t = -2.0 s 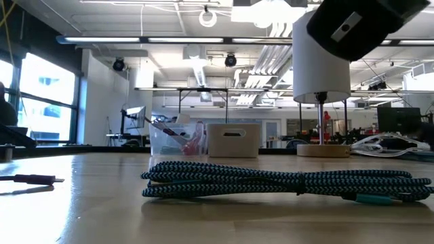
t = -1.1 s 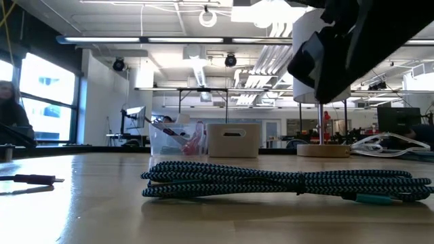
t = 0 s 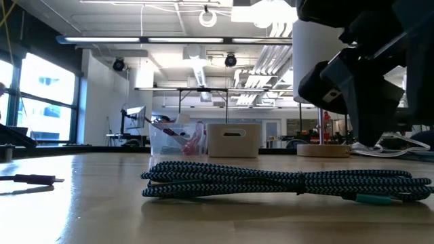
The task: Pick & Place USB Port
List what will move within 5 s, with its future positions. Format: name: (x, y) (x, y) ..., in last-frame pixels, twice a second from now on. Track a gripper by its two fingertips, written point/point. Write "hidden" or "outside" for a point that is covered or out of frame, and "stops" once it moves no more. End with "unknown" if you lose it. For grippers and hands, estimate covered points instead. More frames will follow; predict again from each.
teal braided USB cable: (288, 182) (264, 182) (243, 98) (237, 37) (240, 37) (241, 74) (240, 96) (234, 118) (234, 132) stops
robot's left gripper: outside outside outside outside (132, 28)/(139, 30) (130, 46)/(130, 53) (144, 53)/(142, 60) (145, 55)/(142, 61) (139, 57)/(134, 62) (105, 62)/(95, 56) (78, 20)/(75, 3)
robot's right gripper: (409, 114)/(360, 136) (382, 238)/(337, 233) (331, 185)/(327, 185) (253, 25)/(253, 26) (247, 45)/(247, 46) (246, 79)/(247, 80) (243, 100)/(245, 101) (237, 118)/(239, 119) (218, 104)/(227, 112) (207, 1)/(203, 20) outside

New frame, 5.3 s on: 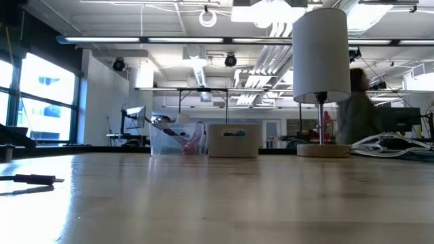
purple USB cable: (20, 179) (20, 179) (20, 179) (11, 180) (84, 78) (152, 42) (178, 66) (191, 95) (190, 110) (188, 121) (187, 132)
robot's left gripper: (32, 33)/(39, 15) outside outside outside (68, 93)/(68, 93) (147, 38)/(148, 38) (186, 70)/(187, 70) (191, 92)/(191, 91) (188, 108)/(189, 108) (181, 112)/(184, 111) (184, 109)/(192, 105)

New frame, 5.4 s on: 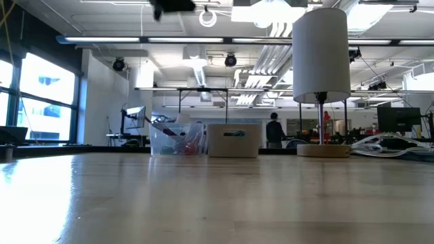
robot's left gripper: (196, 19)/(198, 15) outside outside (102, 0)/(102, 0) (108, 18)/(108, 18) (106, 29)/(106, 29) (105, 52)/(105, 52) (104, 62)/(104, 62) (106, 67)/(106, 67) (120, 74)/(120, 74) (121, 74)/(121, 74)
robot's right gripper: outside outside outside outside outside outside (347, 33)/(347, 33) (340, 50)/(340, 50) (335, 56)/(335, 56) (334, 60)/(334, 60) (334, 61)/(334, 61)

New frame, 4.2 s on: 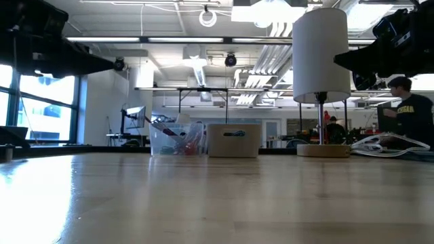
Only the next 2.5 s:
robot's left gripper: (113, 70)/(113, 70) (120, 73)/(120, 73) stops

